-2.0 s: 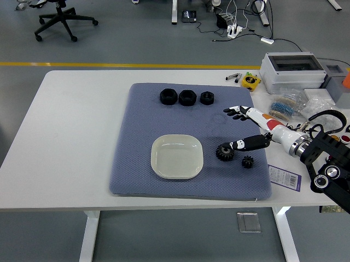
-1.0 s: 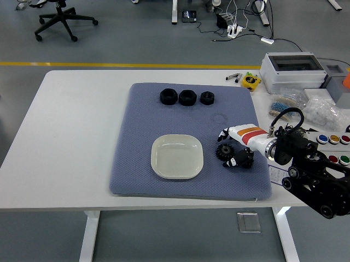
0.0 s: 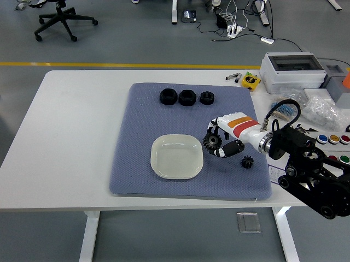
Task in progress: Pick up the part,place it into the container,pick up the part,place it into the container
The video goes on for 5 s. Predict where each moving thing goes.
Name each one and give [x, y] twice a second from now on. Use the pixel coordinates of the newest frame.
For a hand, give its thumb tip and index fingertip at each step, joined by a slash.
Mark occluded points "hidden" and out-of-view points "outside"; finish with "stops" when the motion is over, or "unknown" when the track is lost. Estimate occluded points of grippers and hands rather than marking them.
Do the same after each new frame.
large black gear: [212, 141] [178, 155] [155, 168] [150, 171] [148, 172] [148, 172] [148, 172] [148, 172] [157, 168] [182, 163] [182, 163]
white square dish: [177, 157] [177, 157] [172, 156] [165, 154] [155, 154] [156, 154] [156, 154] [156, 154] [170, 156] [174, 157] [174, 157]
five-fingered robot hand: [210, 152]/[207, 135] [177, 165]/[173, 148] [176, 164]/[164, 122] [218, 153]/[213, 126] [235, 169]/[231, 146] [242, 171]/[242, 153] [246, 165]/[246, 154] [242, 160]/[243, 152] [243, 160]/[244, 150] [244, 163]/[242, 149] [239, 169]/[240, 150]
human hand with watch: outside outside outside outside outside outside [55, 28]/[66, 33] [99, 97]/[110, 98] [152, 132]/[179, 134] [159, 135]/[183, 136] [138, 130]/[156, 137]

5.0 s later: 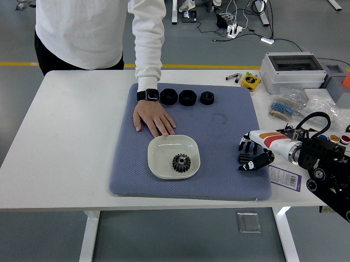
small black gear: [244, 159] [244, 159] [235, 156] [234, 157] [234, 158] [234, 158] [234, 159] [234, 160] [233, 161] [228, 156] [197, 145]
five-fingered robot hand: [239, 169]/[240, 150] [241, 165]/[241, 154] [235, 158]/[238, 150] [236, 158]/[239, 149] [233, 164]/[234, 146] [229, 168]/[232, 149] [229, 167]/[233, 153] [230, 166]/[234, 153] [229, 165]/[234, 154] [225, 161]/[230, 149] [194, 151]/[199, 138]
human hand with watch: [138, 130]/[156, 137] [111, 104]/[127, 111] [77, 54]/[88, 57] outside outside outside outside outside outside outside outside

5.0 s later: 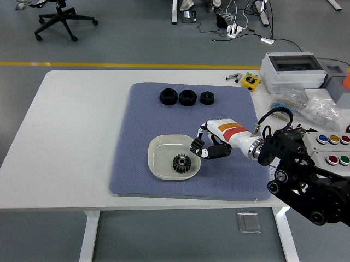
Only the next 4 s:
small black gear: [197, 145] [183, 142] [186, 149] stops
five-fingered robot hand: [194, 151]/[199, 138] [178, 150]/[184, 136] [176, 151]/[183, 133] [193, 125]/[201, 106] [241, 106]/[237, 85] [295, 92]/[272, 79] [310, 78]/[283, 81] [319, 74]/[292, 78] [328, 70]/[300, 75]

